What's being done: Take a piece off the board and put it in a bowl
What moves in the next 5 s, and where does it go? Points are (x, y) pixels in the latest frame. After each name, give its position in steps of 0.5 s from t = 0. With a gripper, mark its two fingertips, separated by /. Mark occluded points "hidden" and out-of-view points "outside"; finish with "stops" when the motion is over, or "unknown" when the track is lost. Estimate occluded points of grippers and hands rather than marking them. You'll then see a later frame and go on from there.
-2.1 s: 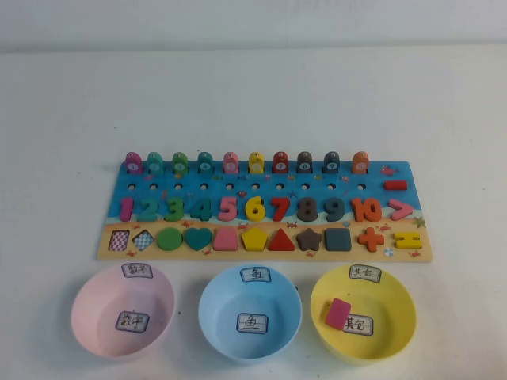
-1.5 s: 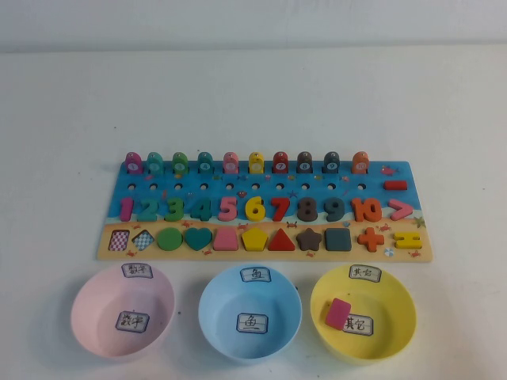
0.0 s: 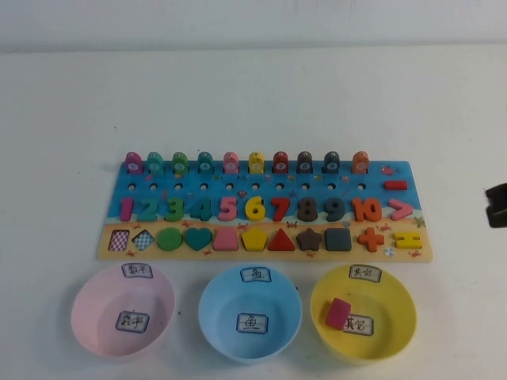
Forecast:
robot's right gripper: (499, 217)/(499, 217) (419, 235)/(419, 234) (409, 232)/(411, 205) (417, 236)/(417, 206) (405, 218)/(407, 195) (418, 242)/(415, 210) (395, 234)/(396, 202) (403, 241)/(402, 208) (404, 245)/(402, 213) (405, 252)/(403, 220) (404, 257)/(402, 226)

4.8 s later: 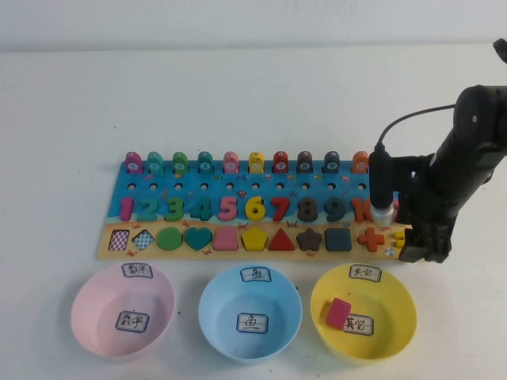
yellow equals sign piece: (408, 240) (408, 239) (409, 238) (409, 238) (409, 238) (409, 238) (408, 238) (408, 237) (408, 237) (411, 237) (416, 224)
robot's right gripper: (404, 256)/(402, 224) (410, 255)/(408, 224) (407, 250)/(406, 218) (406, 248)/(405, 217) (405, 246)/(405, 217) (407, 246)/(406, 220) (404, 250)/(404, 225) (403, 247)/(403, 229) (406, 245)/(406, 231) (408, 244)/(407, 230) (410, 237)/(410, 224)

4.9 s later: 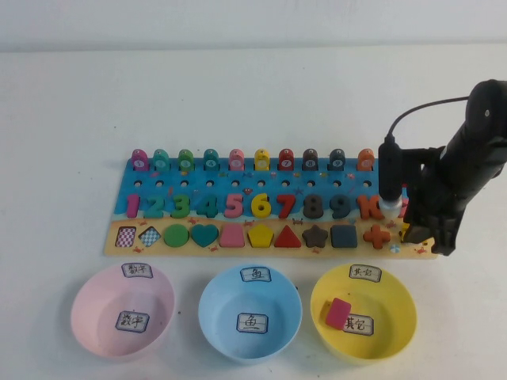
yellow equals sign piece: (414, 234) (421, 187) (402, 244) (382, 302) (382, 297) (381, 293) (380, 298) (376, 307) (370, 306) stops
robot's right gripper: (410, 238)/(409, 225) (415, 194)/(419, 181) (384, 236)/(401, 231) (367, 295)/(386, 290) (362, 310)/(378, 304) (371, 297)/(383, 286) (364, 301)/(375, 290) (362, 307)/(372, 295) (357, 309)/(373, 290) (384, 294)/(387, 291) (465, 325)/(465, 325)

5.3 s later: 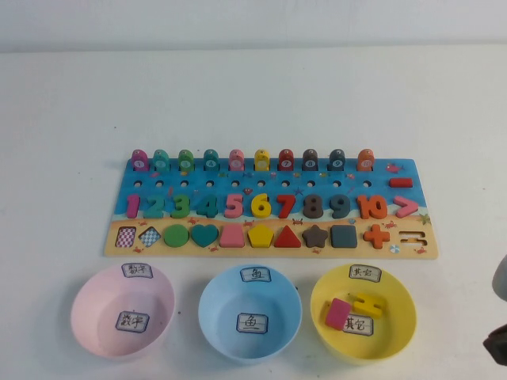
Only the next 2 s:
robot's right gripper: (501, 353)/(501, 353) outside outside outside outside

